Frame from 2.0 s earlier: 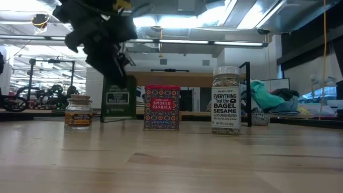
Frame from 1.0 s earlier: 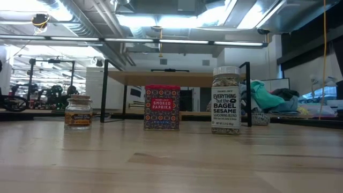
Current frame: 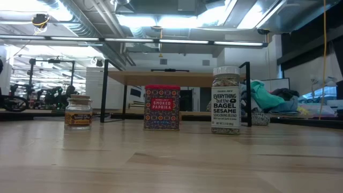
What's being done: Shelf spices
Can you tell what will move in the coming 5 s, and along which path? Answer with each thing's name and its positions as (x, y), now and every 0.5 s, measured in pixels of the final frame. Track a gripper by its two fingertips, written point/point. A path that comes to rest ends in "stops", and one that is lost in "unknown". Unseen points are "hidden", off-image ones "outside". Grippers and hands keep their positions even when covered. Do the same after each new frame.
green black pepper tin: hidden hidden (140, 36) (154, 41) (160, 54) (155, 63) (152, 64) (152, 63) (156, 60) (155, 60) (150, 58)
robot's left gripper: outside outside (148, 31)/(147, 28) (165, 26)/(165, 25) (162, 54)/(162, 53) (159, 60)/(159, 59) (156, 61)/(155, 60) (156, 61)/(155, 59) (160, 59)/(159, 57) (159, 61)/(157, 58) (155, 63)/(153, 59)

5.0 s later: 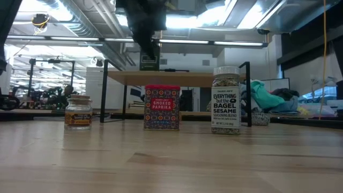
robot's left gripper: (155, 63)/(153, 59) (160, 56)/(158, 52) (162, 29)/(161, 26) (149, 27)/(147, 23) (147, 47)/(147, 47) (145, 50)/(145, 50) (145, 51)/(145, 51) (143, 50)/(143, 50) (117, 51)/(117, 51) (94, 73)/(79, 63) (88, 108)/(63, 105)

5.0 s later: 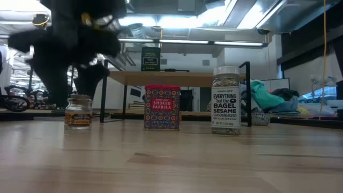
small glass saffron jar: (79, 113) (88, 107) (114, 37) hidden hidden hidden hidden hidden hidden hidden (98, 40)
robot's left gripper: (88, 108)/(63, 105) (94, 115)/(83, 115) (117, 59)/(108, 54) outside outside outside outside outside outside outside (102, 50)/(95, 48)

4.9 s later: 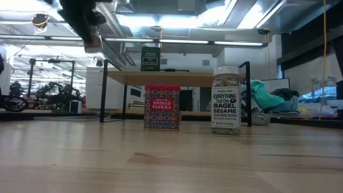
small glass saffron jar: (93, 41) (121, 36) (123, 52) (124, 62) stops
robot's left gripper: (98, 46)/(92, 43) (125, 41)/(120, 40) (127, 58)/(122, 57) (128, 70)/(123, 69) (130, 68)/(124, 67) (138, 56)/(132, 56) (160, 23)/(155, 20) (167, 32)/(163, 30) (161, 40)/(153, 34) outside (123, 19)/(121, 16)
robot's right gripper: outside outside outside outside outside outside outside outside outside outside (167, 23)/(169, 36)

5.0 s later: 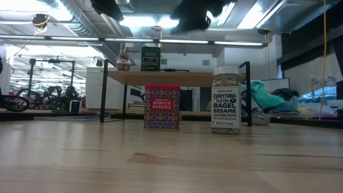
red smoked paprika tin: (162, 107) (162, 107) (163, 107) (164, 107) (167, 81) (171, 49) (175, 48) (179, 58) (183, 59) stops
robot's left gripper: (123, 19)/(121, 16) (124, 24)/(122, 21) (117, 13)/(116, 10) (102, 16)/(102, 13) (99, 18)/(99, 15) (97, 16)/(97, 13) (96, 18)/(95, 15) (94, 20)/(93, 17) stops
robot's right gripper: (167, 23)/(169, 36) (160, 81)/(164, 84) (156, 89)/(161, 93) (159, 104)/(163, 106) (156, 93)/(158, 95) (167, 38)/(168, 40) (174, 45)/(176, 47) (178, 58)/(180, 62) (183, 53)/(185, 58) (194, 17)/(196, 23) (199, 5)/(199, 15)

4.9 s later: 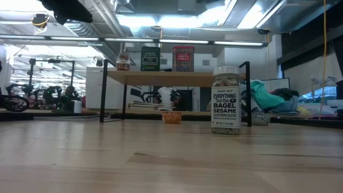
bagel sesame seasoning jar: (226, 101) (226, 101) (226, 101) (227, 98) (228, 95) (225, 81) (223, 66) (220, 51) (222, 54) stops
robot's right gripper: outside/(197, 5) (220, 40)/(219, 54) (220, 67)/(220, 78) (224, 91)/(222, 95) (222, 82)/(221, 86) (222, 17)/(219, 20) (218, 39)/(216, 40) (220, 41)/(217, 45) (222, 47)/(219, 52) (220, 47)/(217, 52) (220, 43)/(217, 50)

